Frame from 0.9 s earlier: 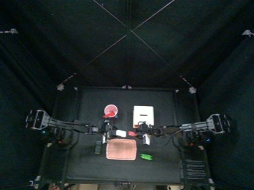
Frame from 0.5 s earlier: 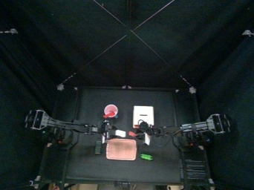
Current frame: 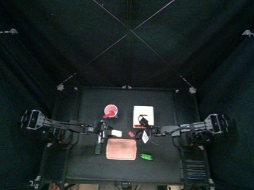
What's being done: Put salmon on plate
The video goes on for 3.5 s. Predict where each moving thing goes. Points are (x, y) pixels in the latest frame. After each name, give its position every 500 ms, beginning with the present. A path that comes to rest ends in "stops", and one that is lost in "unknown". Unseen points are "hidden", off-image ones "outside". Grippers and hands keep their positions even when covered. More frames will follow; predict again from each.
robot's right gripper: (136, 136) (134, 144) (134, 146) (133, 145) (133, 147) (132, 149) (131, 150) (130, 151)

